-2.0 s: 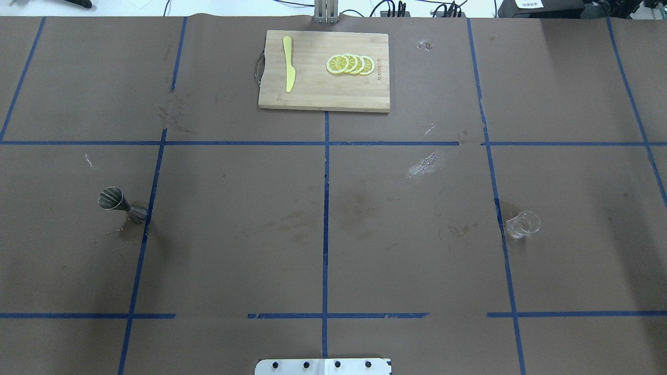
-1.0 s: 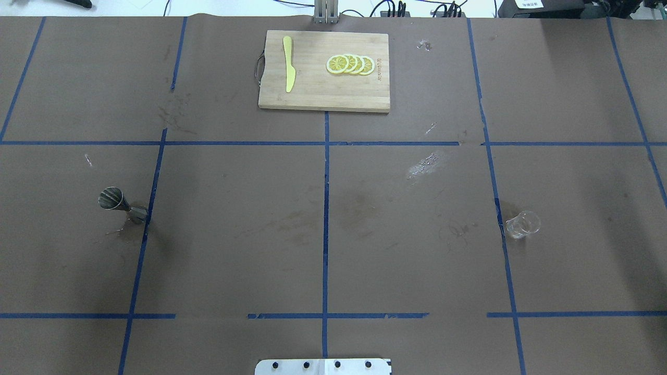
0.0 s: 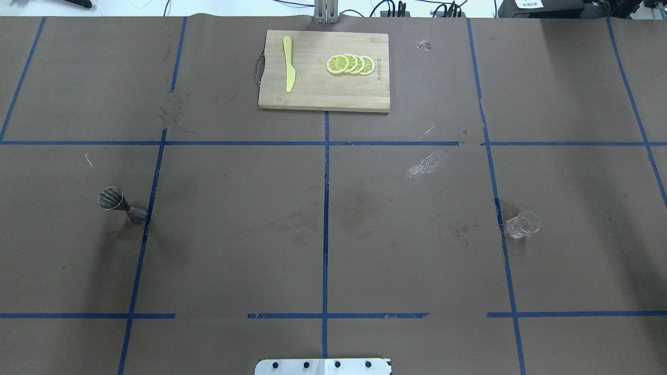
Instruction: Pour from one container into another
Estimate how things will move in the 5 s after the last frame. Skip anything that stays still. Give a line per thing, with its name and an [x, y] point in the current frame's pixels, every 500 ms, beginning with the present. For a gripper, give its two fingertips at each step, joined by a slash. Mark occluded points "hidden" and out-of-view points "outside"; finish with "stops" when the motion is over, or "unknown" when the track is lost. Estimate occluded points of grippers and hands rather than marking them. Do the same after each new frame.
robot's left gripper: outside outside [21, 100]/[55, 116] [69, 142]/[107, 153] [90, 180]/[130, 191] [95, 192]/[135, 201] [105, 198]/[143, 206] [110, 201]/[140, 207] [115, 202]/[138, 206] [117, 202]/[140, 207] [121, 204]/[141, 208]

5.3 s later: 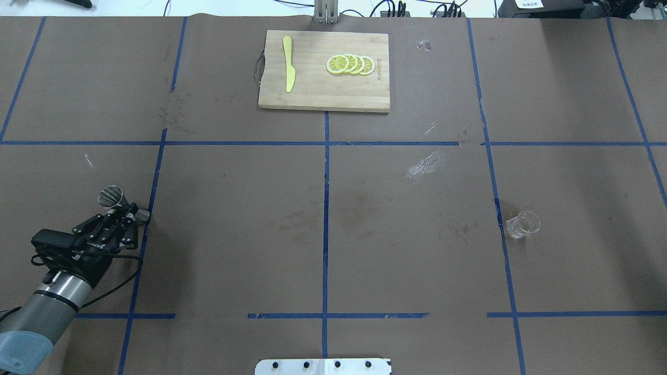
steel double-cone jigger: [123, 204] [122, 202] [120, 198] [134, 204] [155, 211] [198, 193] [242, 175] [286, 168] [325, 171] [347, 174] [351, 176]
robot's left gripper: [127, 204]/[135, 206] [127, 202]/[135, 203] [127, 198]/[135, 200] [140, 203]/[147, 206] [162, 210]/[168, 216] [185, 192]/[188, 202] [243, 171]/[246, 181] [289, 170]/[291, 179] [331, 174]/[333, 183] [354, 177]/[356, 186] [354, 179]/[356, 188]

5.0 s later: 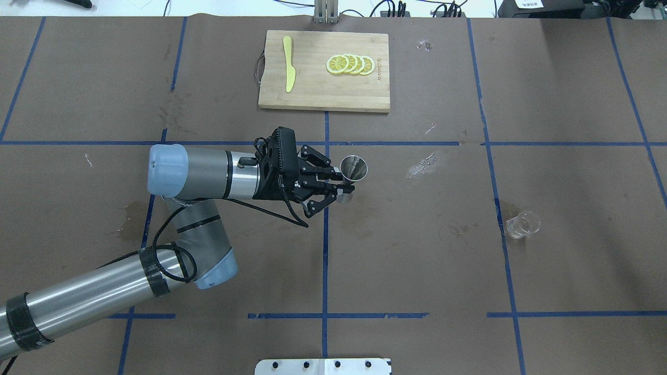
steel double-cone jigger: [351, 176] [340, 176] [334, 176] [329, 177] [327, 177] stops
robot's left gripper: [353, 179]/[355, 188] [341, 179]/[342, 188] [338, 178]/[339, 187] [333, 179]/[334, 189] [330, 180]/[332, 189] stops
robot's right gripper: outside [637, 124]/outside [597, 140]/[642, 145] [548, 158]/[593, 163] [523, 183]/[568, 186] [516, 200]/[560, 201] [509, 208]/[552, 209] [509, 214]/[550, 215] [509, 217]/[551, 217] [507, 220]/[548, 220] [506, 222]/[547, 222]

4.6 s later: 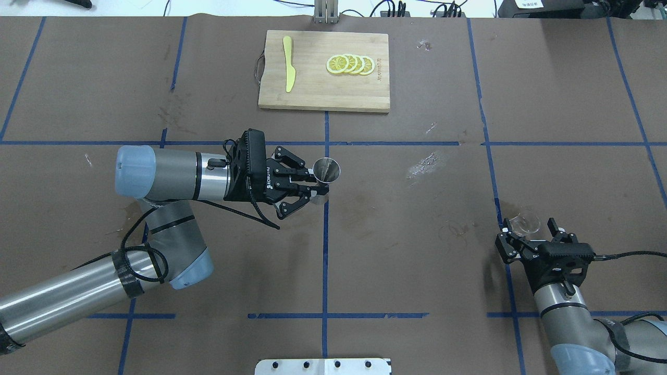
small clear glass measuring cup: [522, 225] [522, 225] [522, 225] [522, 225] [522, 225] [521, 225] [522, 222] [526, 204] [526, 182] [500, 159] [465, 150]
robot's right gripper: [507, 220]/[548, 220] [506, 223]/[547, 222] [504, 223]/[545, 223] [495, 223]/[535, 222] [499, 221]/[536, 220] [504, 219]/[531, 218] [508, 216]/[530, 215] [512, 199]/[535, 198] [512, 176]/[537, 172] [483, 153]/[510, 146] [450, 145]/[476, 137]

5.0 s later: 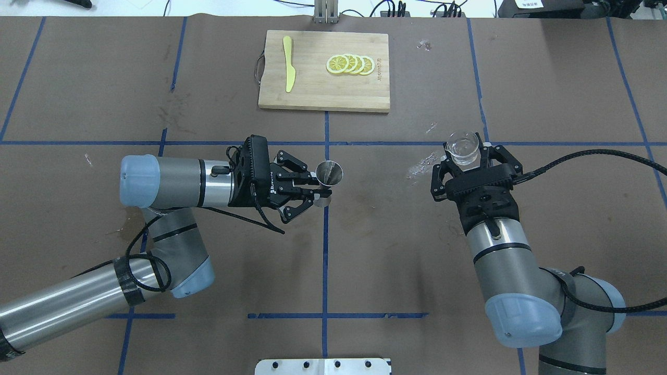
steel double-cone jigger: [327, 181] [334, 188] [336, 190] [338, 191] [339, 191] [342, 189] stops
small clear glass measuring cup: [463, 149] [422, 143] [396, 143] [385, 150] [378, 156] [376, 156] [375, 156] stops
robot's left gripper: [331, 183]/[333, 193] [338, 190]/[340, 199] [341, 193]/[343, 202] [342, 193]/[345, 202] [344, 193]/[346, 202] [346, 190]/[348, 199] stops
robot's right gripper: [447, 144]/[473, 136] [409, 140]/[435, 130] [386, 141]/[410, 129] [379, 150]/[402, 137] [374, 157]/[394, 143] [373, 158]/[393, 143] [373, 159]/[392, 143] [368, 159]/[385, 142] [367, 161]/[381, 143] stops

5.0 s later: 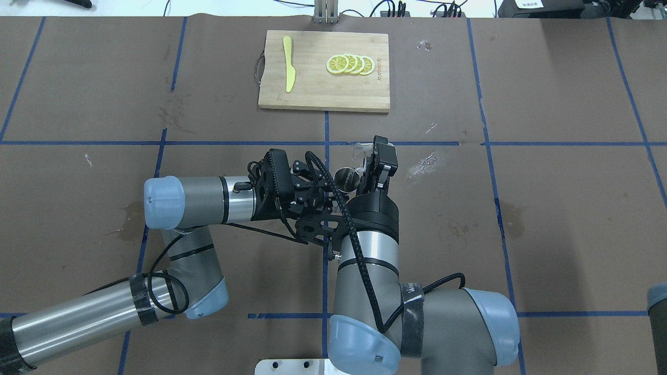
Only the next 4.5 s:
steel double-cone jigger: [345, 187] [345, 187] [345, 187] [345, 187] [345, 187] [345, 187] [342, 187] [335, 184] [320, 173] [272, 161]
small clear glass measuring cup: [371, 157] [371, 157] [371, 156] [371, 155] [371, 154] [367, 151] [377, 136] [389, 119] [404, 103] [408, 102]
robot's left gripper: [347, 189]/[350, 198] [347, 189]/[350, 198] [347, 189]/[350, 198] [347, 189]/[350, 198] [347, 189]/[350, 198] [347, 189]/[350, 198] [347, 188]/[350, 197] [345, 187]/[347, 196] [328, 175]/[331, 184] [283, 162]/[286, 172]
robot's right gripper: [371, 158]/[380, 138] [371, 157]/[378, 137] [371, 156]/[377, 136] [372, 155]/[376, 134] [371, 155]/[375, 134] [365, 151]/[371, 130] [359, 143]/[371, 122] [385, 116]/[400, 95] [397, 103]/[414, 82] [400, 104]/[416, 83]

